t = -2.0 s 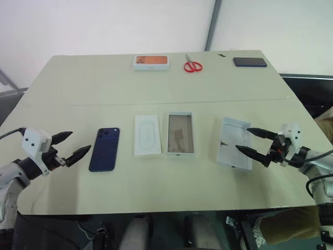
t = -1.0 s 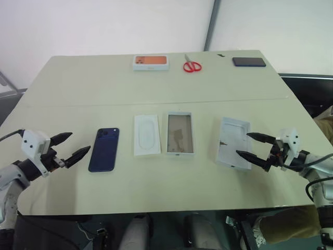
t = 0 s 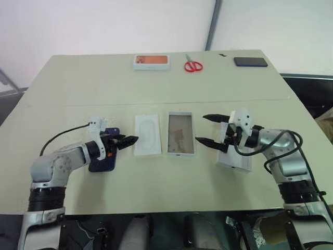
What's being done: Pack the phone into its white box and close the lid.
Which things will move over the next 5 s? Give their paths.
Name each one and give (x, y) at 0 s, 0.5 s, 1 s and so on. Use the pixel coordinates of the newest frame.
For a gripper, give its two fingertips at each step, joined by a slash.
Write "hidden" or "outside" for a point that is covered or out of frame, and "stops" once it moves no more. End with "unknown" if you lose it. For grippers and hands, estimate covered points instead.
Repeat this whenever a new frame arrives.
white cardboard insert: (147, 135) (147, 135) (151, 134) (154, 131) (150, 124) (150, 119) (155, 116) (160, 120) (165, 127) (169, 132) (166, 135)
white box base: (181, 134) (181, 134) (181, 134) (181, 134) (182, 133) (181, 134) (170, 136) stops
left gripper: (126, 136)/(138, 137) (146, 132)/(143, 135) (145, 136)/(143, 139) (143, 135)/(141, 136) (139, 129)/(137, 131) (138, 125)/(137, 126) (143, 122)/(142, 123) (148, 126)/(147, 128) (153, 133)/(152, 134) (158, 136)/(157, 138) (156, 133)/(154, 137)
right gripper: (202, 117)/(195, 137) (203, 117)/(195, 138) (203, 117)/(195, 138) (199, 122)/(191, 142) (188, 134)/(184, 152) (179, 146)/(176, 156) (166, 155)/(165, 158) (175, 150)/(172, 156) (188, 141)/(185, 151) (197, 133)/(192, 146) (193, 128)/(188, 141)

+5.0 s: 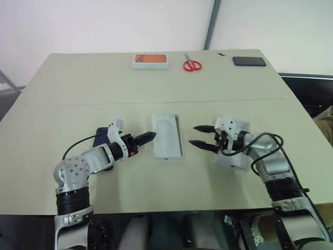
left gripper: (156, 133)/(154, 137) (117, 119)/(131, 124) (116, 121)/(130, 127) (115, 123)/(129, 129) (114, 123)/(128, 130) (114, 123)/(128, 130) (114, 123)/(128, 130) (116, 123)/(130, 130) stops
right gripper: (193, 128)/(188, 141) (164, 134)/(164, 135) (166, 136)/(166, 137) (168, 138)/(168, 140) (165, 137)/(165, 138) (164, 131)/(164, 132) (161, 134)/(161, 135) (161, 139)/(161, 141) (164, 123)/(164, 124) (161, 132)/(161, 133) (162, 124)/(162, 126)

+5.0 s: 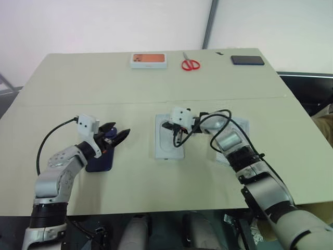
dark blue phone: (104, 149) (104, 149) (99, 150) (99, 150) (101, 150) (109, 149) (111, 146) (112, 144) stops
left gripper: (116, 122)/(131, 129) (114, 122)/(129, 129) (84, 127)/(102, 132) (89, 148)/(87, 152) (99, 147)/(95, 150) (110, 145)/(105, 149) (120, 144)/(116, 149) (118, 141)/(116, 144) stops
right gripper: (162, 124)/(162, 126) (166, 130)/(166, 131) (143, 119)/(143, 120) (118, 139)/(118, 141) (119, 143)/(119, 144) (120, 143)/(120, 145) (123, 143)/(123, 145) (123, 143)/(123, 145) (124, 144)/(124, 146) (125, 145)/(125, 147) (140, 146)/(140, 155)

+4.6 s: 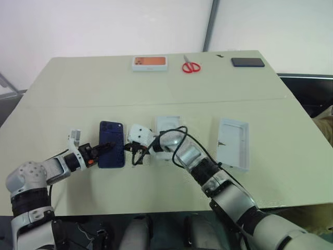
white cardboard insert: (170, 136) (170, 136) (168, 136) (160, 134) (154, 132) (152, 132) (153, 133) hidden hidden hidden hidden
white box base: (170, 137) (170, 137) (168, 137) (160, 135) (154, 133) stops
dark blue phone: (111, 144) (113, 142) (115, 139) (118, 133) (121, 127) (132, 126) (150, 128) (151, 130) (152, 132) stops
left gripper: (116, 143)/(114, 146) (117, 141)/(116, 143) (119, 137)/(118, 140) (122, 131)/(120, 134) (125, 126)/(124, 128) (135, 125)/(134, 127) (154, 127)/(152, 129) (152, 125)/(149, 128) (149, 124)/(147, 128) (145, 123)/(142, 127) (138, 126)/(136, 129)
right gripper: (124, 146)/(124, 148) (145, 146)/(145, 157) (160, 146)/(160, 164) (154, 147)/(153, 159) (149, 146)/(147, 157) (151, 141)/(148, 163) (172, 127)/(166, 147) (171, 126)/(166, 146) (170, 126)/(165, 146) (169, 125)/(164, 145) (168, 124)/(165, 136)

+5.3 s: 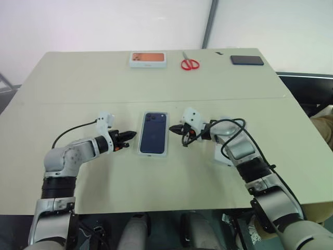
white box base: (153, 134) (161, 136) (184, 140) (192, 141) stops
dark blue phone: (153, 133) (161, 135) (183, 139) (192, 140) stops
white box lid: (231, 142) (233, 143) (241, 143) (246, 142) stops
left gripper: (137, 133)/(136, 134) (147, 135)/(146, 136) (169, 139)/(168, 140) (178, 141)/(177, 142) (176, 139)/(175, 140) (159, 131)/(160, 136) (140, 128)/(145, 139) (125, 126)/(133, 141) (130, 130)/(136, 149) (133, 139)/(138, 159) (136, 137)/(142, 157)
right gripper: (169, 128)/(169, 129) (175, 133)/(175, 135) (197, 137)/(197, 139) (206, 139)/(206, 141) (207, 139)/(207, 141) (213, 137)/(210, 142) (222, 133)/(213, 144) (230, 131)/(217, 146) (237, 144)/(222, 147) (233, 144)/(216, 148) (233, 140)/(217, 141)

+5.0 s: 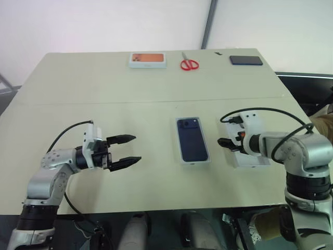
white box lid: (247, 142) (247, 142) (247, 142) (247, 142) (247, 142) (242, 138) (224, 114) (191, 103) (178, 112) (171, 126) (165, 134)
left gripper: (136, 137)/(142, 157) (136, 135)/(143, 155) (136, 134)/(144, 153) (138, 136)/(146, 155) (138, 135)/(146, 154) (139, 135)/(147, 154) (139, 132)/(147, 151) (134, 125)/(145, 140) (139, 127)/(147, 137) (146, 131)/(150, 136) (152, 132)/(153, 133)
right gripper: (233, 140)/(217, 141) (233, 143)/(218, 144) (234, 143)/(220, 145) (233, 138)/(217, 142) (231, 144)/(221, 147) (223, 140)/(219, 141) (209, 118)/(207, 117) (184, 105)/(183, 104) (174, 113)/(173, 111) (168, 124)/(167, 123) (164, 130)/(163, 129)

